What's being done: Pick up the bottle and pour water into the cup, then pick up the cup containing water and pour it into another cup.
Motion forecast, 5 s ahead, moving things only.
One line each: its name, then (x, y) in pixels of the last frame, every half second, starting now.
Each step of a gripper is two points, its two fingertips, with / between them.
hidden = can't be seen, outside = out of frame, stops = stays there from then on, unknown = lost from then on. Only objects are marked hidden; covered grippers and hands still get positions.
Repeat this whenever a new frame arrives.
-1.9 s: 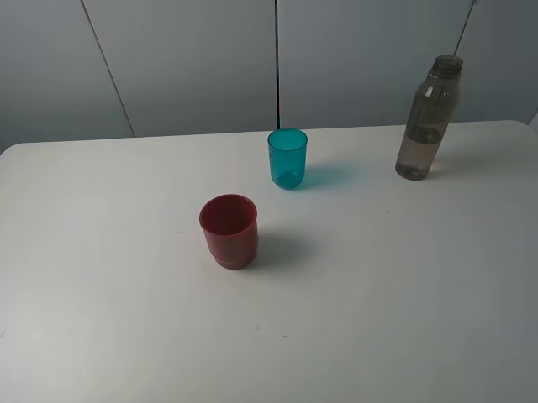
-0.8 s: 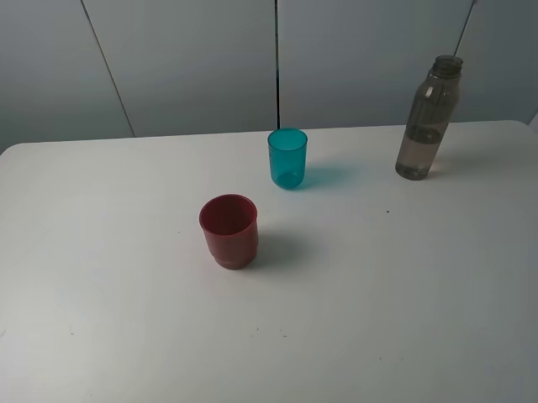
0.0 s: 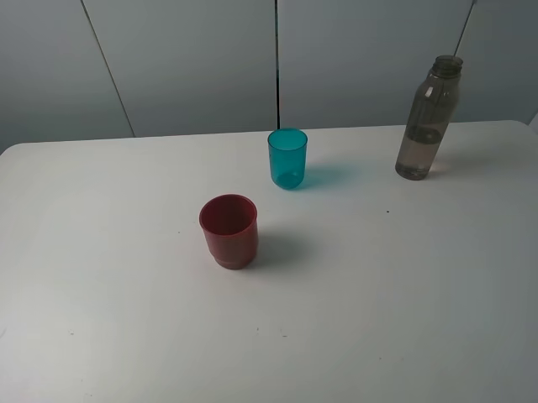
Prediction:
black robot gripper: outside outside outside (395, 182)/(450, 180) (394, 179)/(448, 176) (392, 174)/(445, 171) (390, 164)/(444, 163) (392, 151)/(445, 150) (391, 142)/(445, 142) (390, 134)/(444, 134) (389, 129)/(443, 129)

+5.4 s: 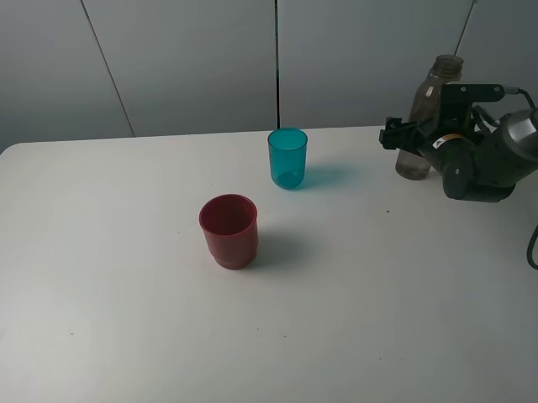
smoky translucent bottle: (429, 118) (427, 118) (409, 108) (385, 95) (361, 82) (347, 91) (339, 89) (339, 91) (341, 95) stops
black robot gripper: (388, 125)/(443, 125) (396, 124)/(439, 125) (382, 118)/(421, 116) (359, 109)/(398, 104) (336, 100)/(374, 92) (331, 111)/(362, 88) (328, 108)/(352, 79) (332, 110)/(348, 78) (336, 113)/(345, 78) (340, 115)/(341, 77) (343, 115)/(338, 78)

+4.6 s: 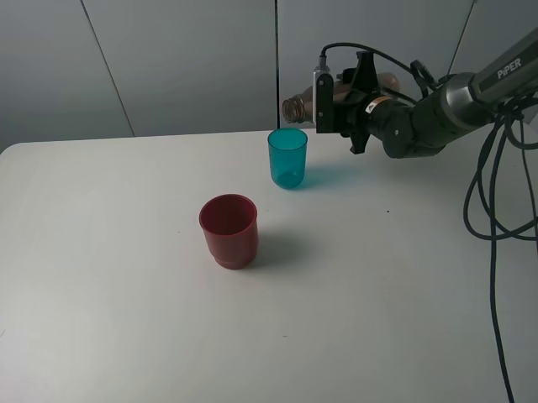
smoky translucent bottle: (342, 97) (342, 98) (343, 98) (344, 96) (345, 93) (346, 91) (346, 90) (343, 88) (337, 87) (337, 75) (338, 62)
black robot gripper: (341, 116)/(340, 77) (344, 115)/(338, 78) (346, 114)/(336, 78) (348, 111)/(336, 76) (351, 108)/(336, 74) (354, 105)/(335, 71) (353, 103)/(333, 71) (352, 102)/(329, 69) (349, 99)/(321, 68) (339, 91)/(329, 57) (328, 83)/(339, 45)

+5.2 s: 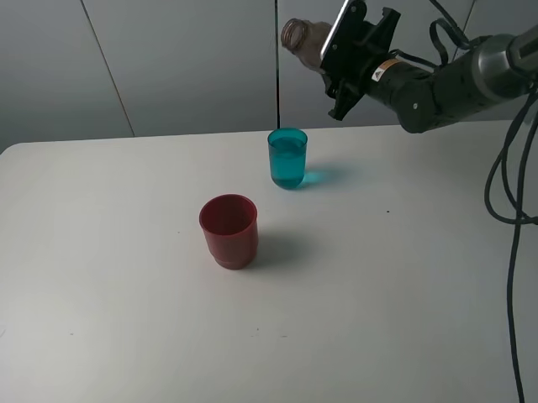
smoky translucent bottle: (339, 58) (369, 64) (410, 84) (406, 109) (407, 110) (409, 111) (414, 114) stops
black robot gripper: (324, 80)/(342, 41) (345, 81)/(384, 67) (382, 95)/(423, 94) (379, 119)/(419, 117) (374, 124)/(423, 121) (368, 128)/(427, 125) (383, 146)/(437, 139) (384, 165)/(437, 148) (341, 171)/(385, 152) (305, 175)/(343, 154) (287, 175)/(323, 154)

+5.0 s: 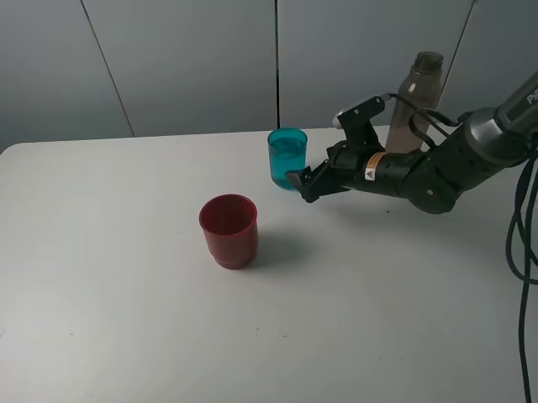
teal translucent cup: (288, 158) (288, 158) (288, 158) (288, 158) (288, 158) (288, 158) (288, 158) (288, 158) (288, 155) (284, 145) (279, 135)
black robot gripper: (286, 175)/(322, 154) (275, 174)/(310, 154) (265, 176)/(302, 155) (258, 175)/(295, 155) (259, 171)/(297, 152) (258, 171)/(297, 152) (256, 165)/(296, 149) (257, 164)/(295, 149) (262, 160)/(292, 151) (258, 152)/(287, 140) (253, 148)/(283, 132)

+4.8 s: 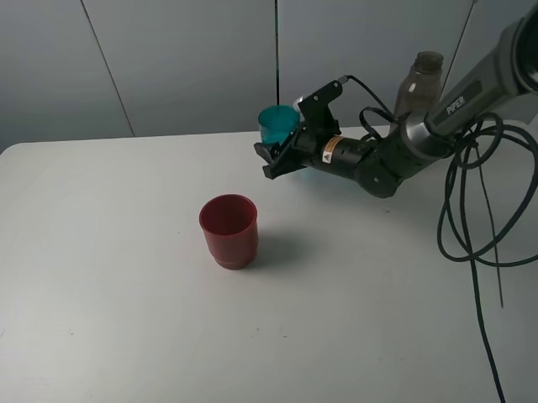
teal translucent cup: (281, 136) (276, 135) (265, 142) (258, 127) (251, 136) (245, 144) (243, 146) (241, 140) (236, 135) stops
black robot gripper: (255, 146)/(284, 132) (250, 152)/(280, 133) (237, 161)/(268, 138) (231, 150)/(260, 123) (227, 161)/(252, 127) (231, 167)/(240, 123) (236, 168)/(230, 119) (238, 162)/(226, 109) (240, 154)/(220, 99) (246, 150)/(215, 100) (250, 146)/(211, 101)

